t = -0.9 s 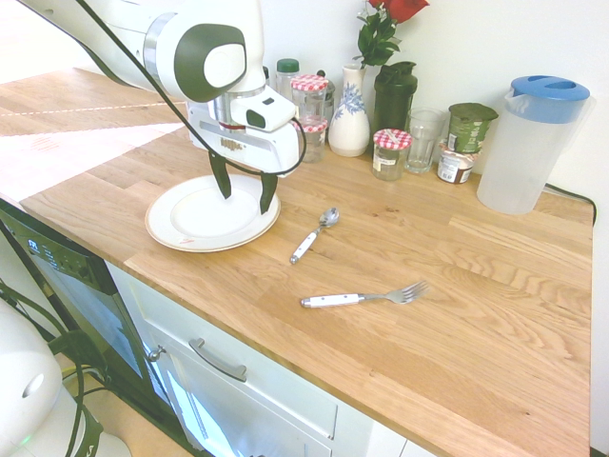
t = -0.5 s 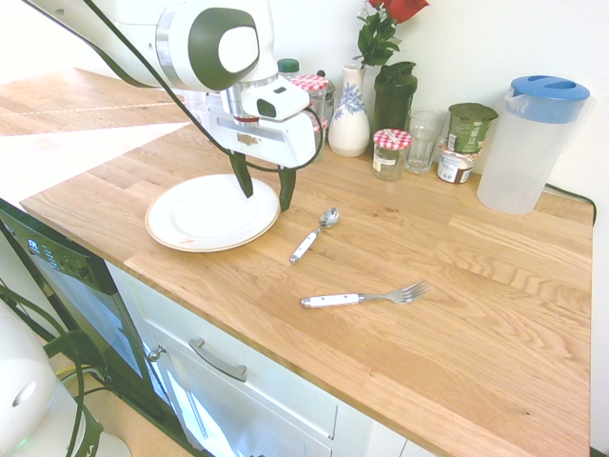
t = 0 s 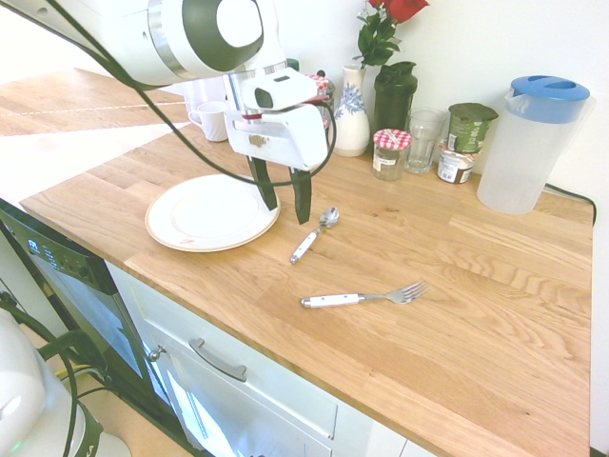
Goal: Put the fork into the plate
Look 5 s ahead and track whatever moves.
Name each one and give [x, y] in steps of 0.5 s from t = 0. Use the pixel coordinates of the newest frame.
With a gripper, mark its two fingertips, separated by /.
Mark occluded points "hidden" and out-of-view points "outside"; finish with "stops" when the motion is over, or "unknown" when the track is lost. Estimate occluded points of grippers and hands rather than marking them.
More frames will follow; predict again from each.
fork with white handle: [364, 297] [364, 297] [364, 297] [364, 297] [364, 297] [364, 297] [365, 297] [367, 295] [366, 274] [311, 209] [260, 155]
gripper: [308, 220]/[279, 207] [316, 266]/[294, 242] [342, 301]/[323, 268] [344, 315]/[334, 276] [343, 317]/[337, 276] [343, 317]/[339, 287] [343, 307]/[341, 295] [342, 301]/[341, 297] [350, 285]/[349, 281] [312, 176]/[310, 173] [243, 156]/[241, 155]

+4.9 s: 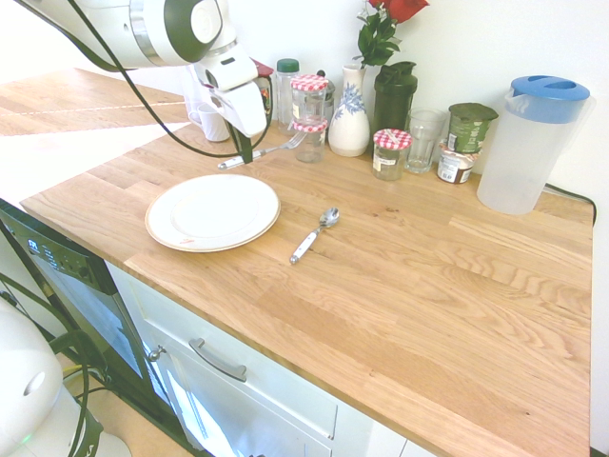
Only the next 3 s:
fork with white handle: [264, 152] [239, 172] [215, 192] [198, 207] [196, 211] stops
gripper: [250, 157]/[248, 155] [207, 164]/[204, 162] [192, 195]/[190, 193] [188, 211]/[186, 209] [186, 215]/[184, 213] stops

